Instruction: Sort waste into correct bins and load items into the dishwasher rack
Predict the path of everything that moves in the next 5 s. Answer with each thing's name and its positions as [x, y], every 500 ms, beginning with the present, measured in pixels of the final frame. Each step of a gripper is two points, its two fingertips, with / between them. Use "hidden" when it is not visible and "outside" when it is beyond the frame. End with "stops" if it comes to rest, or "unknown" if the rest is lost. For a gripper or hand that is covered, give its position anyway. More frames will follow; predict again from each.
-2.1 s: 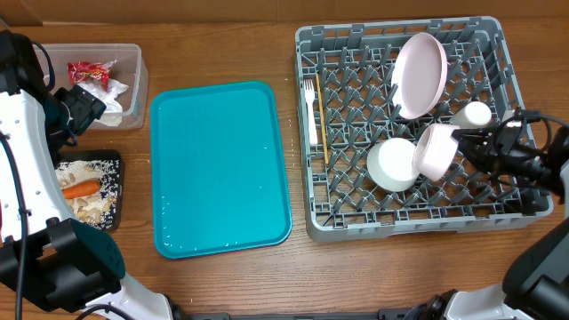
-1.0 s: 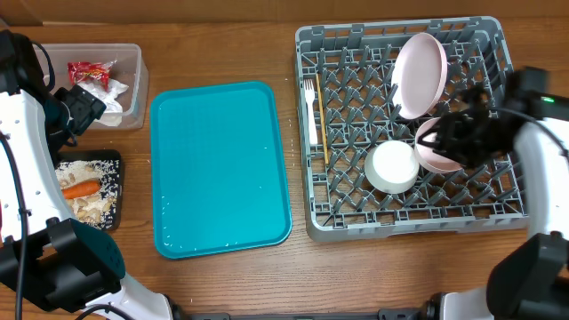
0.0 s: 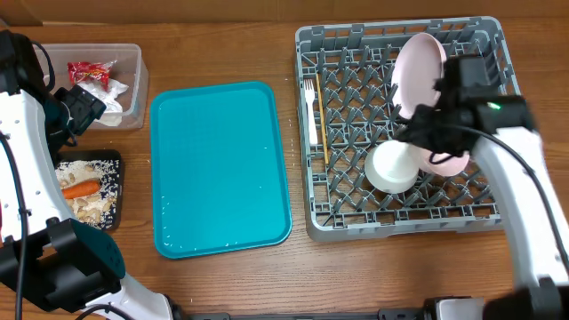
pink bowl: [443, 148] [437, 151] [429, 147] [425, 149] [427, 153] [433, 156] [442, 166] [456, 184] stops
white bowl: [391, 166] [391, 166] [391, 166] [390, 166] [390, 164] [392, 164] [397, 165] [406, 168] stops
robot's right gripper: [417, 136]/[417, 136] [435, 135]/[435, 135] [433, 135]/[433, 135] [428, 143]/[428, 143] [433, 142]/[433, 142] [437, 145]/[438, 145] [461, 151]/[464, 156] [498, 138]/[527, 171] [447, 135]/[466, 147] [445, 151]/[447, 152] [439, 149]/[440, 149]

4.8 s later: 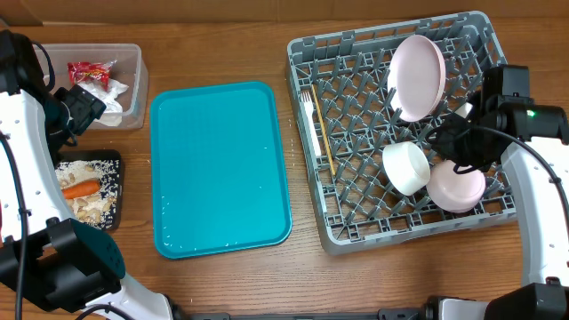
robot's right gripper: [440, 149]/[440, 149] [437, 153]/[437, 153] [431, 162]/[431, 163] [414, 167]/[414, 167] [390, 177]/[390, 177] [399, 160]/[431, 171] [304, 166]/[346, 150] [289, 158]/[327, 147] [295, 147]/[311, 144] [308, 136]/[311, 136] [314, 126]/[317, 126]

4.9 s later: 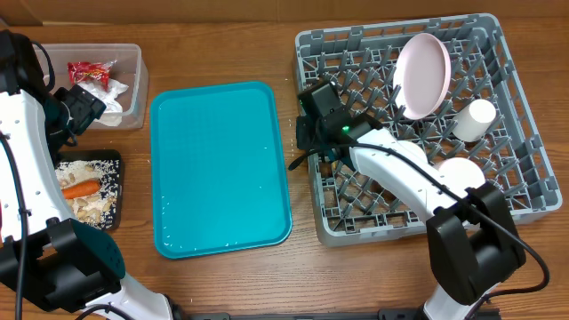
grey dishwasher rack: [420, 132] [433, 130] stops
robot's right gripper: [311, 128]/[313, 128] [320, 120]/[337, 121] [362, 86]/[418, 98] [394, 162]/[452, 177] [394, 156]/[451, 172] [448, 157]/[487, 178] [423, 166]/[453, 174] [430, 172]/[459, 179] [430, 175]/[466, 185] [427, 176]/[470, 183] [426, 176]/[471, 183]

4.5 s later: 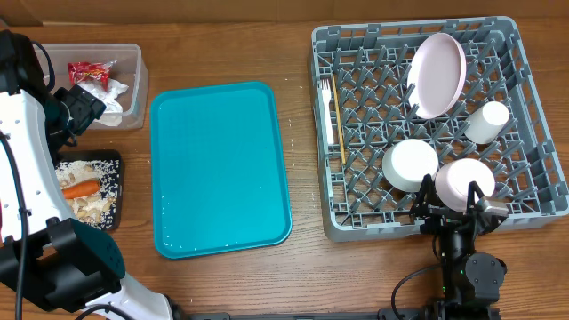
robot's left gripper: [64, 157]/[97, 118] [64, 157]/[97, 118] [64, 157]/[97, 118] [95, 170]/[137, 133] [120, 215]/[163, 185] [142, 192]/[184, 181] [151, 189]/[195, 186] [149, 187]/[197, 189] stops

